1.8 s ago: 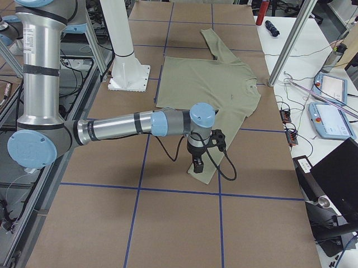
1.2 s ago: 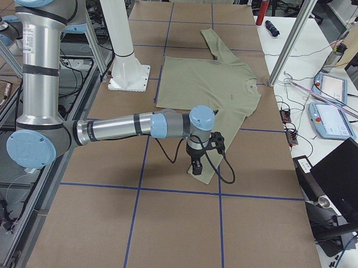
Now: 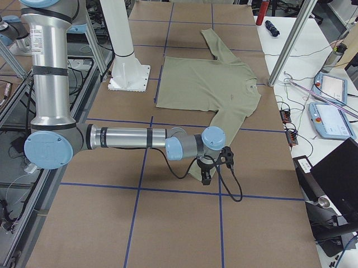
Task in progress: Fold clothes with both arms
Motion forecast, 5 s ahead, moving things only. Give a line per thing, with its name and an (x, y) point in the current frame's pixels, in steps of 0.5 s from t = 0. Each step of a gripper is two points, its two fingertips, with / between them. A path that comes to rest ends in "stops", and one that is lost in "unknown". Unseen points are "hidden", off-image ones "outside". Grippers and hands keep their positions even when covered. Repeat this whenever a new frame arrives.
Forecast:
olive green long-sleeve shirt: (211, 93) (211, 93) (211, 93) (211, 93) (211, 93) (211, 93) (211, 91) (211, 88) (211, 85) (210, 82) (209, 81)
robot's right gripper: (201, 164)/(204, 181) (207, 168)/(207, 184) (208, 171)/(208, 185) (208, 173)/(208, 186) (207, 176)/(207, 186) (207, 179)/(207, 180) (211, 163)/(211, 163) (213, 120)/(213, 120) (219, 72)/(219, 73) (218, 48)/(218, 48) (220, 48)/(220, 48)

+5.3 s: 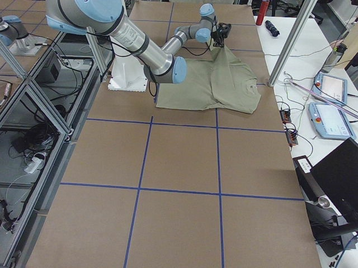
robot's left gripper: outside outside outside (204, 4)/(201, 8) (206, 16)/(205, 20) (208, 22)/(207, 25) (209, 25)/(208, 28) (209, 28)/(208, 31) stops
robot's right gripper: (222, 47)/(222, 47) (224, 47)/(224, 48) (224, 45)/(222, 50) (225, 44)/(220, 55) (227, 64)/(222, 76) (225, 85)/(220, 98) (222, 92)/(217, 105) stops

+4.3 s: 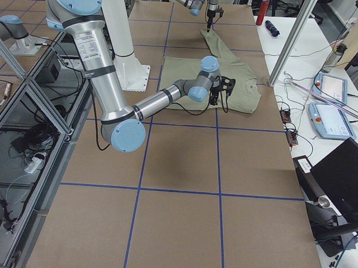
robot's left gripper: (209, 31)/(208, 33) (209, 31)/(208, 33) (210, 31)/(210, 31) (214, 28)/(214, 28) (216, 36)/(216, 36) (222, 57)/(222, 57) (220, 81)/(220, 81) (219, 89)/(219, 89) (215, 85)/(218, 86) (211, 68)/(213, 69) (208, 55)/(209, 56)
robot's right gripper: (222, 91)/(216, 104) (222, 91)/(216, 104) (222, 91)/(216, 104) (221, 91)/(216, 104) (218, 103)/(214, 116) (213, 116)/(209, 131) (213, 119)/(208, 134) (213, 119)/(209, 134) (213, 117)/(209, 133) (201, 103)/(195, 116) (176, 93)/(170, 104)

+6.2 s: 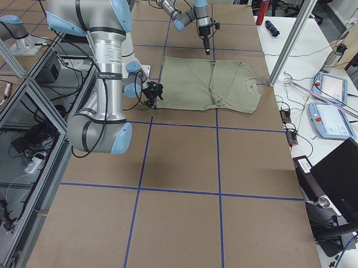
robot's left gripper: (208, 54)/(209, 56) (208, 55)/(209, 56) (208, 55)/(208, 56) (207, 55)/(208, 56) (200, 54)/(202, 56) (179, 53)/(181, 56) (170, 56)/(172, 59) (169, 57)/(170, 60) (168, 58)/(169, 60) (168, 59)/(168, 60) (166, 56)/(166, 56)
robot's right gripper: (162, 100)/(156, 109) (161, 102)/(156, 109) (160, 104)/(157, 109) (159, 104)/(159, 104) (159, 100)/(159, 101) (159, 100)/(159, 100) (159, 100)/(159, 100) (159, 99)/(159, 100) (159, 99)/(159, 99) stops

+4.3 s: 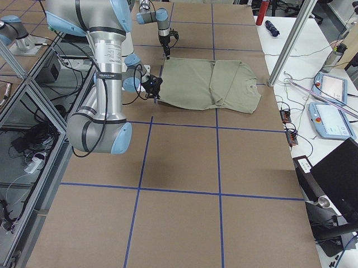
olive green long-sleeve shirt: (208, 84) (206, 83) (204, 82) (207, 82) (210, 82) (213, 83) (217, 83) (219, 83) stops
robot's left gripper: (167, 58)/(169, 60) (167, 58)/(167, 59) (159, 50)/(159, 50) (159, 42)/(159, 42) (172, 40)/(172, 40) (196, 42)/(196, 42) (213, 44)/(213, 44) (222, 51)/(222, 52) (226, 54)/(226, 54) stops
robot's right gripper: (159, 99)/(159, 99) (159, 98)/(159, 98) (155, 93)/(154, 93) (157, 84)/(157, 85) (171, 82)/(171, 82) (192, 82)/(192, 83) (219, 91)/(219, 91) (234, 98)/(234, 98) (241, 102)/(240, 102) (243, 103)/(243, 104) (241, 101)/(239, 104)

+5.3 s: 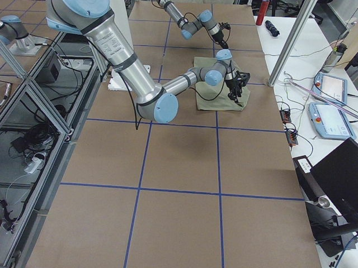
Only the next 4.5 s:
olive green long-sleeve shirt: (221, 84) (221, 84) (221, 84) (221, 84) (221, 84) (221, 84) (219, 84) (208, 88) (197, 91) (187, 94)
robot's left gripper: (228, 53)/(229, 54) (229, 51)/(230, 52) (229, 51)/(230, 52) (229, 51)/(230, 52) (229, 51)/(230, 52) (229, 51)/(230, 52) (229, 51)/(230, 52) (227, 51)/(228, 52) (216, 52)/(217, 52) (211, 53)/(212, 53)
robot's right gripper: (239, 98)/(237, 102) (224, 98)/(220, 105) (212, 100)/(206, 107) (209, 101)/(203, 108) (205, 103)/(200, 110) (204, 106)/(199, 111) (200, 108)/(200, 108) (183, 100)/(183, 100) (158, 99)/(158, 99) (144, 101)/(143, 101)

